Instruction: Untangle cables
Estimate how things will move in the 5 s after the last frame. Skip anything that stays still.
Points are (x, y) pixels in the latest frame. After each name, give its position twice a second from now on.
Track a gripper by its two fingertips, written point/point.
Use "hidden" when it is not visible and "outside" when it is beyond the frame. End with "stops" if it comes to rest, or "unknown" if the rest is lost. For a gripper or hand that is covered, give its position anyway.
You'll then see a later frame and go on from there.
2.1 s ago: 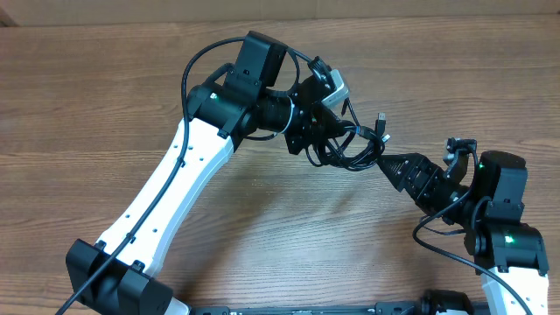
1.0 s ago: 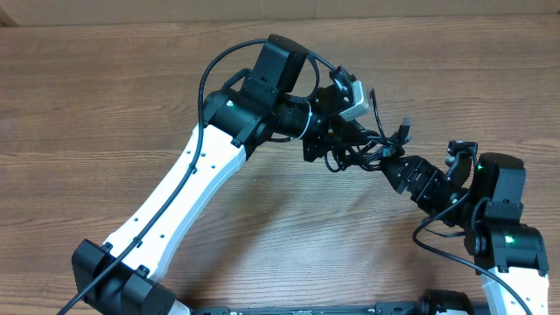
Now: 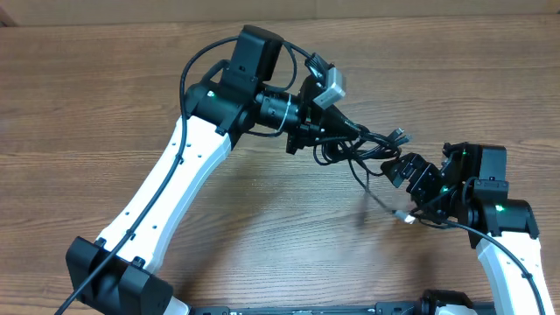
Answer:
black cable bundle: (361, 154) (341, 149) (331, 163) (324, 177) (341, 205) (354, 214) (358, 214) (367, 191) stops
robot's left gripper: (355, 133)/(355, 133) (332, 122)/(332, 122) (332, 132)/(332, 132) (331, 151)/(331, 151) (358, 187)/(358, 187) (369, 198)/(369, 198) (375, 171)/(366, 221) (323, 139)/(356, 171) (320, 129)/(359, 155) (324, 134)/(364, 158) (317, 132)/(358, 156)
robot's right gripper: (386, 169)/(413, 194) (398, 173)/(427, 202) (381, 160)/(407, 183) (367, 188)/(395, 184) (364, 207)/(384, 188) (364, 207)/(371, 196) (368, 201)/(368, 201) (386, 180)/(386, 180) stops

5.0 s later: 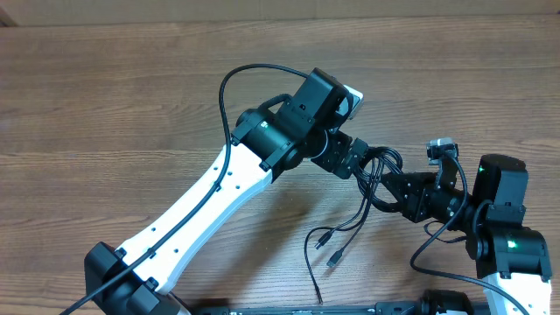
black cable bundle: (369, 189) (370, 189) (369, 187) (369, 182) (368, 180) (368, 179) (368, 179) (368, 179) (368, 178) (365, 177) (363, 173)
robot's left gripper: (317, 132)/(358, 156) (318, 137)/(357, 160) (302, 141)/(346, 154) (298, 149)/(344, 146) (280, 150)/(315, 121) (294, 146)/(335, 135) (324, 145)/(362, 156) (310, 139)/(351, 148) (316, 142)/(357, 154) (311, 140)/(353, 151) (288, 156)/(332, 142)

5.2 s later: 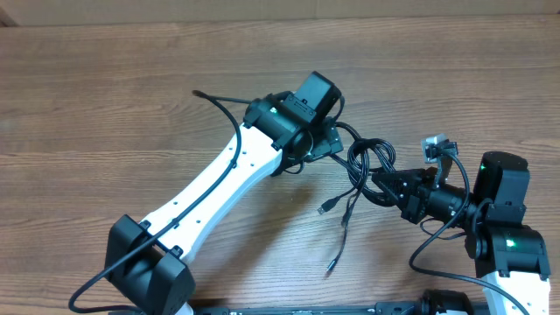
black cable bundle: (362, 171) (358, 166) (357, 165) (359, 171) (356, 175) (350, 179) (347, 182) (347, 178) (348, 170) (346, 172) (342, 176)
robot's left gripper: (284, 161)/(326, 143) (261, 161)/(295, 130) (252, 152)/(288, 125) (291, 117)/(327, 129) (331, 128)/(356, 165) (317, 119)/(339, 159) (324, 125)/(339, 166) (340, 151)/(340, 151) (326, 124)/(326, 125) (301, 116)/(301, 116) (265, 141)/(265, 141)
robot's right gripper: (376, 177)/(376, 177) (375, 178)/(375, 178) (376, 179)/(376, 179) (379, 186)/(380, 186) (373, 188)/(374, 188) (370, 192)/(370, 192) stops

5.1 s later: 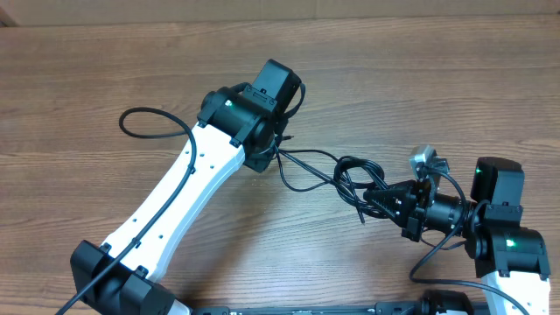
black cable bundle: (341, 178) (343, 184) (345, 190) (345, 189) (341, 189) (336, 184) (329, 162) (349, 112) (386, 115) (396, 110) (399, 101)
robot's left gripper: (263, 145)/(263, 145) (254, 182)/(272, 140) (236, 159)/(274, 131) (321, 143)/(346, 172) (340, 150)/(348, 190) (354, 177)/(354, 178) (340, 150)/(341, 151) (337, 90)/(337, 90) (383, 98)/(384, 98) (395, 97)/(395, 96) (402, 90)/(402, 90)
robot's right gripper: (367, 194)/(367, 194) (367, 194)/(367, 194) (367, 192)/(367, 192) (367, 191)/(367, 191) (365, 190)/(365, 190) (365, 193)/(365, 193) (365, 187)/(376, 174) (366, 181)/(377, 168) (365, 183)/(373, 168) (369, 171)/(375, 158) (372, 164)/(372, 164)

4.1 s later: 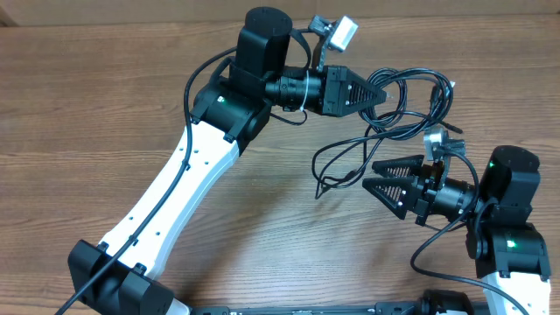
black cable bundle: (394, 117) (397, 108) (400, 100) (403, 93) (387, 100) (370, 108) (348, 125) (345, 143) (352, 162) (360, 175) (373, 167)
robot's left gripper: (383, 98)/(384, 98) (400, 92)/(400, 92) (401, 89)/(401, 89) (385, 74)/(385, 74) (374, 69)/(374, 69) (357, 86)/(357, 86) (340, 96)/(340, 96) (351, 122)/(352, 122) (375, 137)/(375, 137) (385, 157)/(385, 157) (387, 131)/(387, 132)
robot's right gripper: (366, 181)/(373, 166) (371, 167)/(374, 158) (371, 167)/(371, 167) (380, 174)/(380, 174) (388, 172)/(389, 172) (372, 170)/(400, 171) (373, 151)/(392, 159) (378, 154)/(384, 160) (381, 160)/(381, 161) (381, 165)/(381, 165) (379, 167)/(379, 167)

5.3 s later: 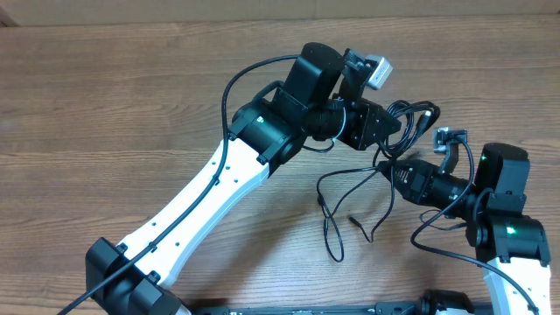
black cable bundle: (382, 163) (373, 140) (353, 160) (353, 170) (363, 167) (373, 165) (381, 163) (370, 162) (349, 169) (336, 185) (344, 200)
robot's left gripper: (397, 124)/(397, 124) (379, 102)/(380, 103) (354, 126)/(354, 126) (373, 138)/(373, 138) (385, 137)/(386, 137) (396, 140)/(396, 140) (373, 116)/(373, 116) (343, 118)/(343, 118) (308, 128)/(308, 128) (301, 163)/(302, 163) (348, 193)/(348, 193)
robot's right gripper: (382, 168)/(382, 168) (378, 167)/(398, 175) (376, 158)/(395, 167) (377, 159)/(387, 165) (378, 159)/(385, 163) (383, 162)/(393, 169) (397, 171)/(416, 185) (410, 178)/(439, 200) (377, 175)/(408, 180) (363, 189)/(385, 176) (360, 203)/(372, 182)

